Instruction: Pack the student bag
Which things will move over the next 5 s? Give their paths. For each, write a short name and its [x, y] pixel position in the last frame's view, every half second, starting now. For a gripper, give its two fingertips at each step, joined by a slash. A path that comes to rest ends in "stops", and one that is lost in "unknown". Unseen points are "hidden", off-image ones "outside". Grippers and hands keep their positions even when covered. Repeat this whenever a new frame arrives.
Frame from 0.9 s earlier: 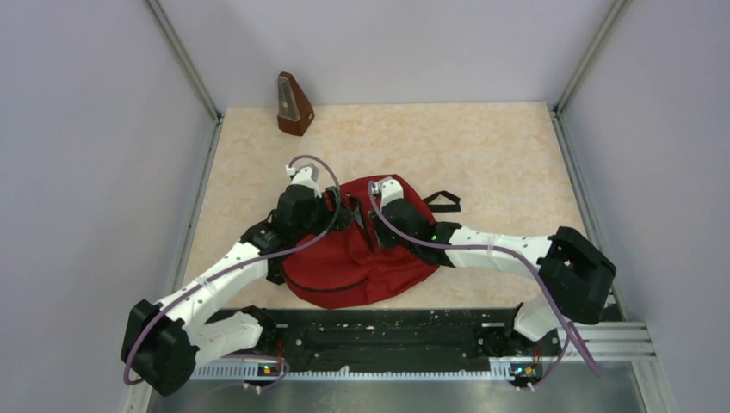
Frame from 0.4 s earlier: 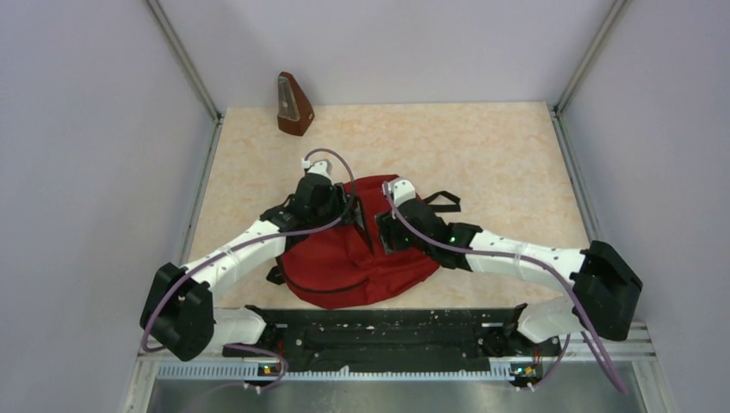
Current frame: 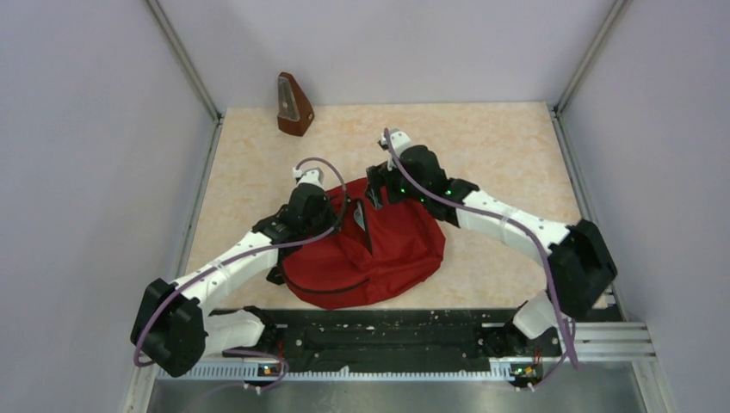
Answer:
robot's left gripper: [339, 222]/[339, 222] [339, 225]/[339, 225] [341, 226]/[341, 226] [339, 226]/[342, 226] [321, 219]/[341, 214] [330, 206]/[345, 200] [342, 195]/[357, 191] [351, 199]/[355, 198] [348, 202]/[348, 202] [338, 195]/[338, 195] [328, 191]/[328, 191]
robot's right gripper: [367, 193]/[388, 182] [343, 197]/[357, 191] [339, 201]/[344, 199] [341, 195]/[341, 195] [345, 187]/[345, 187] [356, 203]/[356, 203] [353, 204]/[353, 204] [353, 205]/[353, 205] [354, 208]/[354, 208] [353, 230]/[353, 230] [360, 242]/[360, 242]

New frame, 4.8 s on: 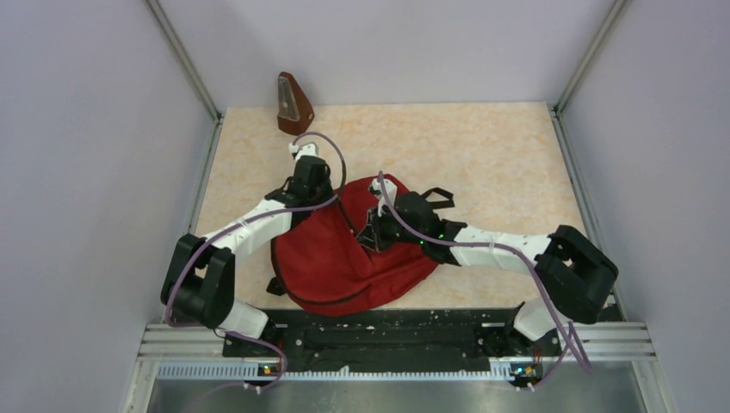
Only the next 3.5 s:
red backpack: [355, 246] [353, 246] [352, 246] [352, 243] [350, 234] [351, 228] stops
robot's left gripper: [332, 193]/[332, 193] [323, 182]/[323, 182] [324, 189]/[341, 184] [344, 214]/[344, 214] [343, 195]/[343, 195] [333, 185]/[349, 182] [292, 169]/[322, 161] [231, 182]/[268, 172]
robot's right gripper: [356, 239]/[356, 239] [373, 258]/[373, 258] [375, 260]/[375, 260] [375, 260]/[375, 260] [382, 265]/[382, 265] [382, 252]/[393, 246] [443, 199]/[468, 200] [497, 175]/[530, 179]

